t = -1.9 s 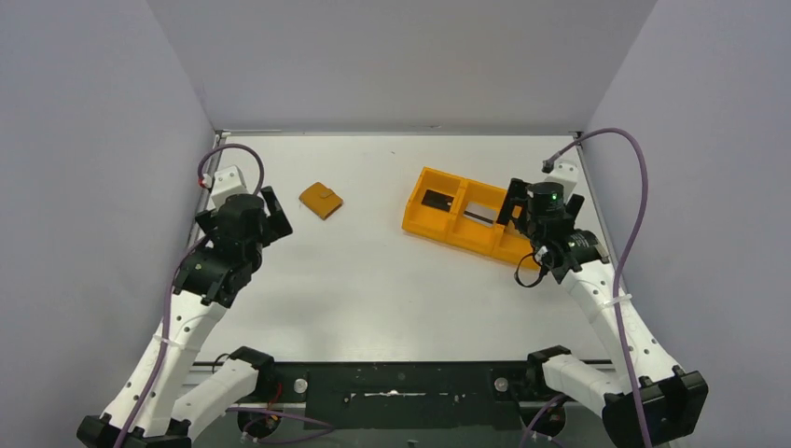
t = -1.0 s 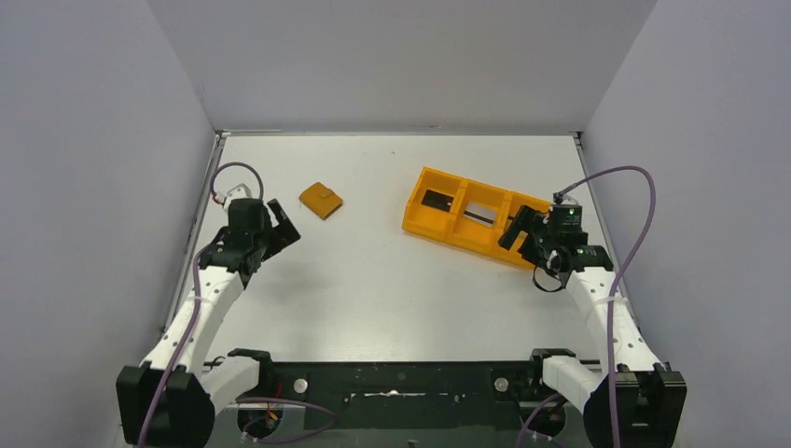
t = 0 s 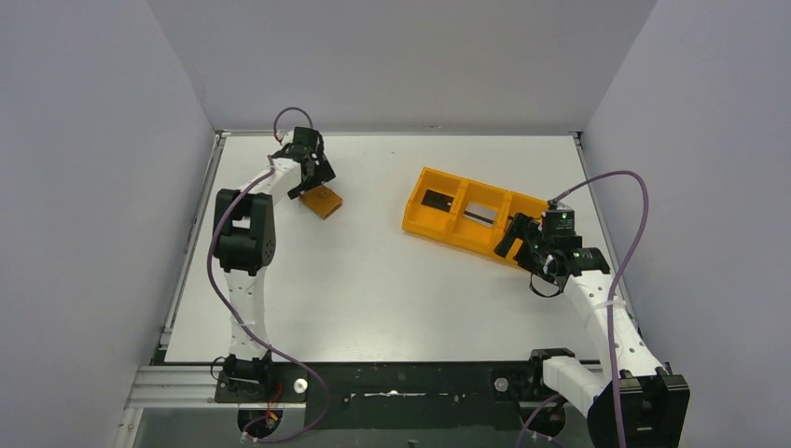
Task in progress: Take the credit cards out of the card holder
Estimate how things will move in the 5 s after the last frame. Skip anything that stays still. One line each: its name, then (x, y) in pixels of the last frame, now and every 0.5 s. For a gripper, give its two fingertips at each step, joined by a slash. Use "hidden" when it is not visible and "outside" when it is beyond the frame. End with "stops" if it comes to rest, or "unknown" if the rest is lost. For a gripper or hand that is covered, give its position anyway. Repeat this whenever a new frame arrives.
tan card holder: (321, 200) (324, 209) (337, 249) (364, 294) (373, 308) stops
orange three-compartment tray: (478, 218) (478, 218) (478, 218) (478, 218) (478, 218) (478, 218) (467, 222) (446, 225) (425, 228) stops
robot's left gripper: (302, 192)/(326, 179) (306, 201)/(327, 192) (321, 237)/(344, 232) (353, 275)/(374, 274) (357, 279)/(383, 278) (338, 280)/(366, 276) (331, 281)/(359, 275) (326, 287)/(353, 280) (325, 287)/(351, 277) (323, 289)/(350, 278) (310, 289)/(337, 274)
robot's right gripper: (496, 250)/(526, 267) (496, 253)/(526, 271) (495, 256)/(524, 274) (475, 238)/(506, 253) (450, 224)/(482, 235) (436, 219)/(468, 228) (419, 227)/(451, 233) (390, 235)/(422, 237) (370, 245)/(403, 244) (367, 236)/(401, 236) (396, 253)/(431, 256)

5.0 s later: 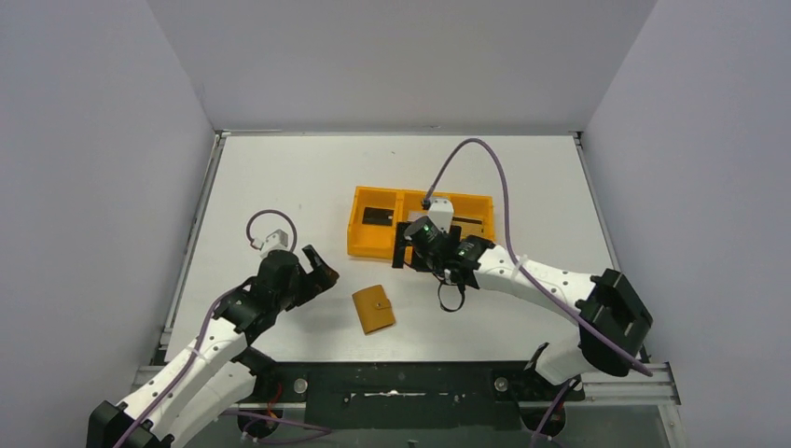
robot's left gripper: (310, 290)/(337, 274) (310, 293)/(334, 276) (308, 295)/(332, 278) (308, 295)/(332, 278) (309, 296)/(332, 280) (315, 297)/(336, 283) (319, 302)/(338, 289) (327, 308)/(345, 296) (340, 313)/(356, 305) (352, 310)/(369, 303) (358, 304)/(372, 299)
robot's right gripper: (396, 256)/(431, 259) (380, 264)/(413, 267) (382, 239)/(415, 243) (378, 248)/(410, 249) (384, 251)/(419, 252) (362, 309)/(389, 301) (370, 312)/(391, 307) (375, 306)/(390, 302) (381, 302)/(382, 302) (385, 301)/(385, 301) (399, 298)/(400, 298)

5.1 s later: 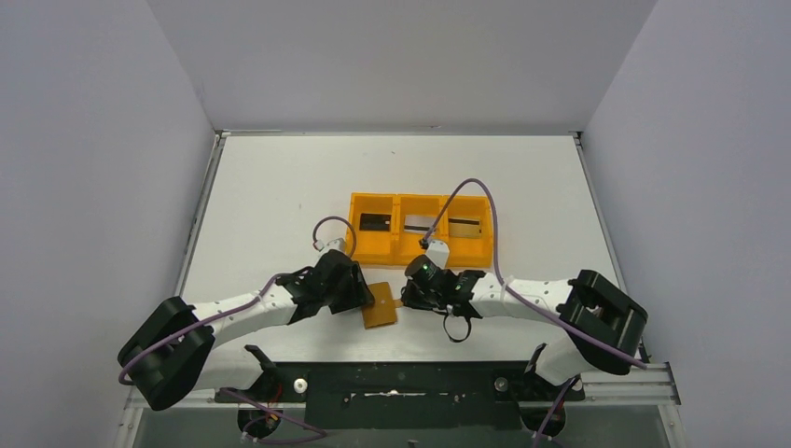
tan card holder: (378, 304) (377, 304) (377, 304) (377, 305) (373, 309) (370, 318) (385, 316) stops
robot's left gripper: (358, 304)/(372, 299) (359, 305)/(373, 301) (356, 309)/(370, 305) (347, 302)/(365, 297) (319, 291)/(341, 282) (330, 303)/(350, 294) (365, 305)/(382, 302) (378, 297)/(395, 296) (372, 310)/(389, 307) stops
robot's right gripper: (402, 300)/(405, 300) (399, 301)/(403, 302) (396, 298)/(400, 298) (394, 291)/(395, 291) (374, 295)/(374, 295) (384, 302)/(385, 302) (427, 321)/(427, 321) (433, 317)/(433, 317) (428, 313)/(429, 313) stops

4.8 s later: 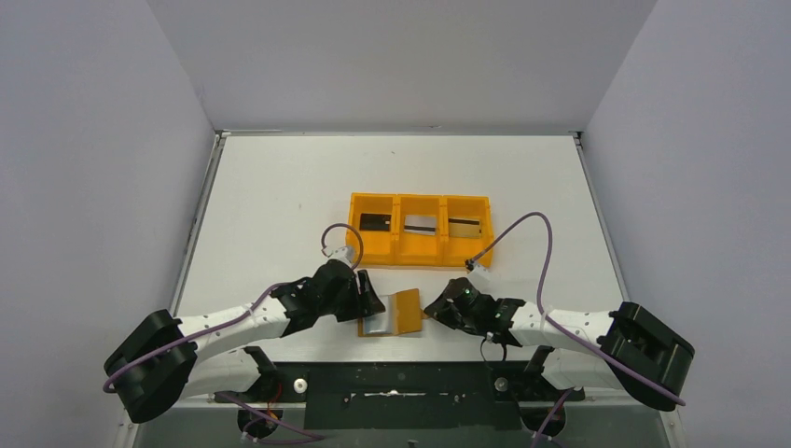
robot's left gripper: (369, 312)/(384, 308) (381, 309)/(394, 306) (366, 304)/(384, 299) (361, 315)/(379, 311) (370, 314)/(387, 310) (384, 309)/(398, 303) (397, 308)/(408, 305) (402, 314)/(409, 313) (404, 317)/(408, 317) (393, 311)/(402, 310) (365, 314)/(380, 312)
robot's right gripper: (427, 312)/(427, 312) (421, 312)/(421, 312) (420, 312)/(421, 312) (420, 312)/(421, 312) (418, 311)/(418, 311) (416, 311)/(416, 311) (416, 310)/(420, 313) (428, 305)/(431, 307) (410, 299)/(410, 299) stops

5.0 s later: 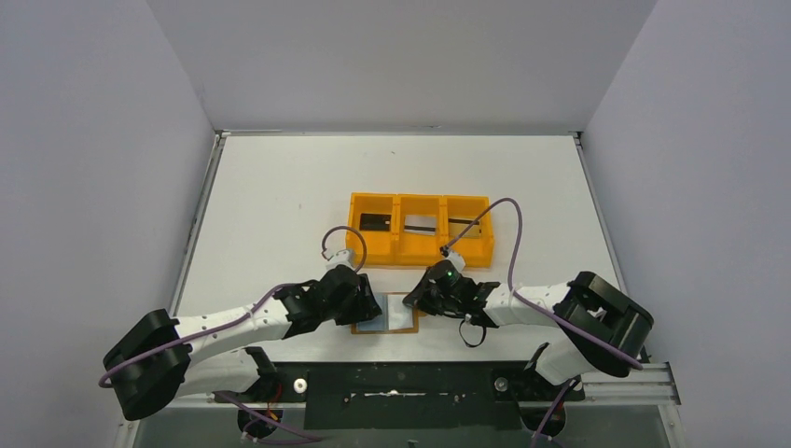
robot's left gripper: (365, 314)/(380, 311) (363, 313)/(381, 309) (360, 314)/(379, 310) (365, 314)/(384, 310) (374, 312)/(389, 309) (388, 308)/(400, 307) (404, 312)/(415, 311) (409, 317)/(417, 316) (394, 308)/(405, 307) (364, 312)/(379, 309) (368, 312)/(382, 308)

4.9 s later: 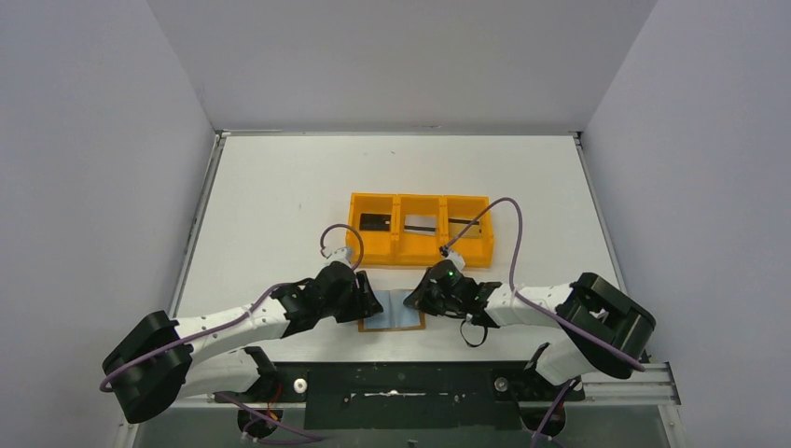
robot's left gripper: (367, 312)/(382, 309) (371, 312)/(385, 308) (370, 311)/(384, 308) (367, 311)/(382, 307) (365, 312)/(380, 309) (365, 306)/(382, 303) (367, 310)/(384, 308) (369, 302)/(387, 298) (369, 307)/(386, 305) (382, 306)/(398, 303) (389, 305)/(405, 302)

